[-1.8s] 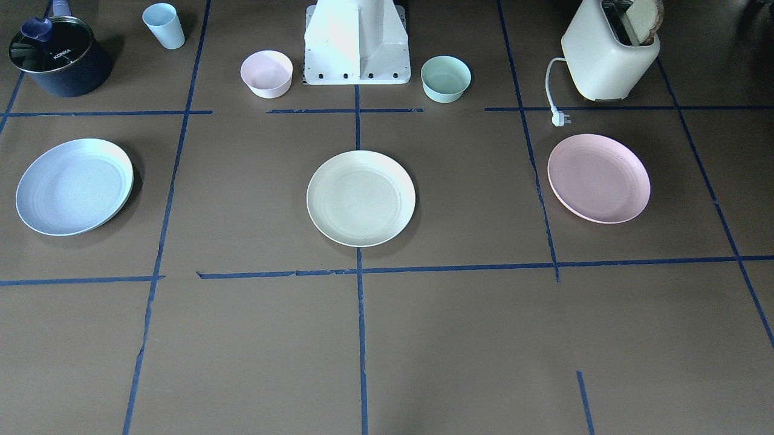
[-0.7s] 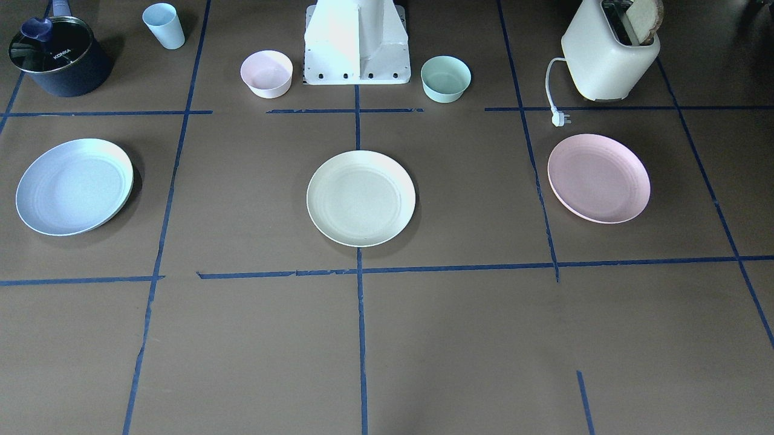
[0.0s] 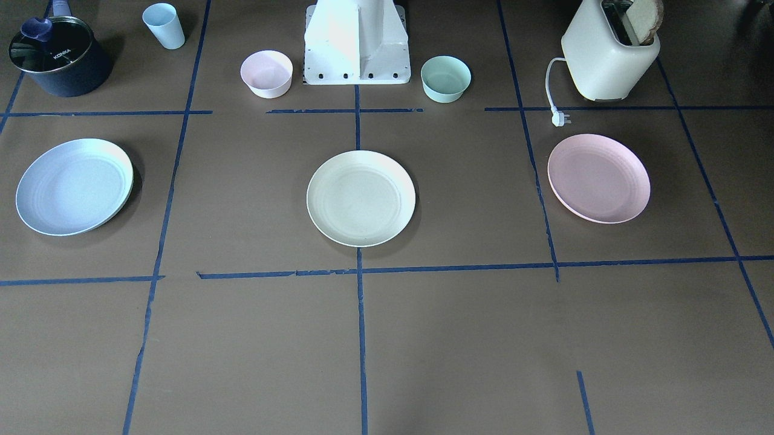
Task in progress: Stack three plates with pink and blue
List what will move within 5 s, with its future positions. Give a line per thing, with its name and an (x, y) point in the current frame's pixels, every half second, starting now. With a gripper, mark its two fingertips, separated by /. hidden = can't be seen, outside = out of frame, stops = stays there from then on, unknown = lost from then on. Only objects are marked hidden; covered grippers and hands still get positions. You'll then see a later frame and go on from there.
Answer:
robot's left gripper: outside outside outside (773, 156)/(738, 158) (712, 162)/(680, 165) (674, 169)/(642, 172) (664, 173)/(633, 177) (652, 176)/(634, 178) (644, 177)/(637, 178) (635, 164)/(634, 164) (643, 167)/(642, 167)

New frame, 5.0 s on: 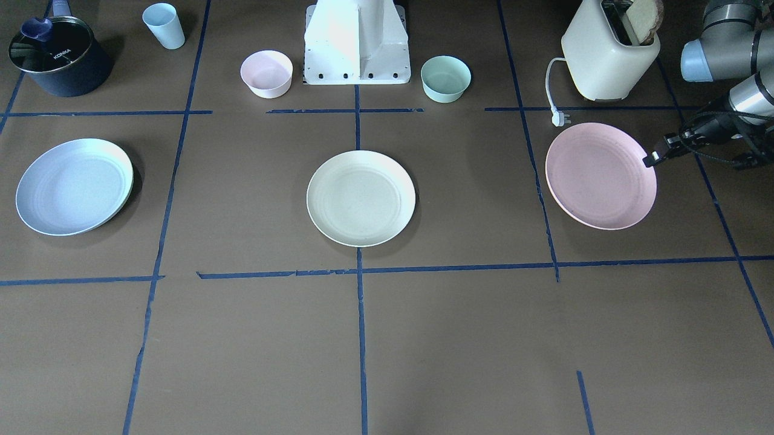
pink plate: (601, 176) (558, 201) (462, 199) (384, 195) (372, 189) (362, 187) (360, 196) stops
robot's left gripper: (643, 167)/(642, 167) (584, 190)/(583, 190) (496, 192)/(495, 192) (427, 171)/(425, 171) (411, 160)/(410, 161) (414, 157)/(403, 160) (446, 145)/(412, 155) (491, 125)/(453, 133) (563, 112)/(523, 117) (591, 108)/(551, 112) (597, 107)/(557, 111)
robot's right gripper: outside outside outside outside outside outside outside outside (13, 186)/outside (38, 186)/outside (40, 190)/(23, 190)

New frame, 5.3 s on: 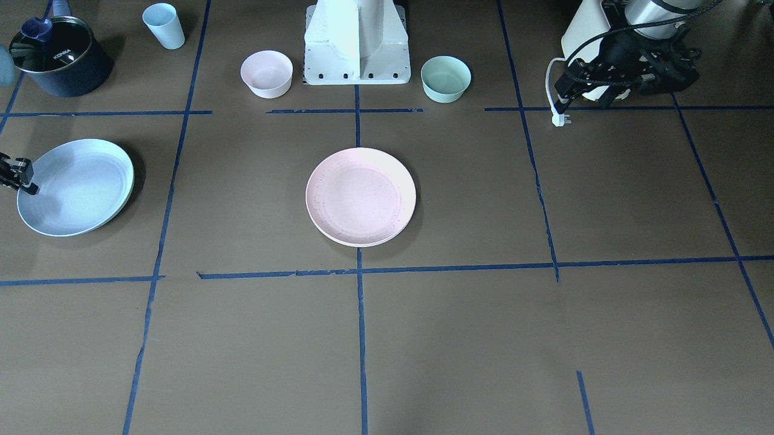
light blue plate: (75, 187) (107, 187) (140, 187) (194, 187) (310, 185) (331, 189) (352, 193) (360, 195) stops
robot's left gripper: (598, 107)/(558, 111) (604, 105)/(565, 110) (651, 99)/(610, 107) (729, 113)/(683, 118) outside/(733, 125) outside/(740, 125) outside/(740, 125) outside/(741, 125) outside/(771, 127) outside outside
robot's right gripper: (36, 190)/(30, 190) (38, 185)/(33, 185) (49, 179)/(47, 179) (141, 187)/(139, 187) (279, 181)/(277, 181) (309, 175)/(307, 175) (315, 175)/(304, 176) (308, 180)/(270, 181) (205, 178)/(154, 182) (53, 170)/outside outside

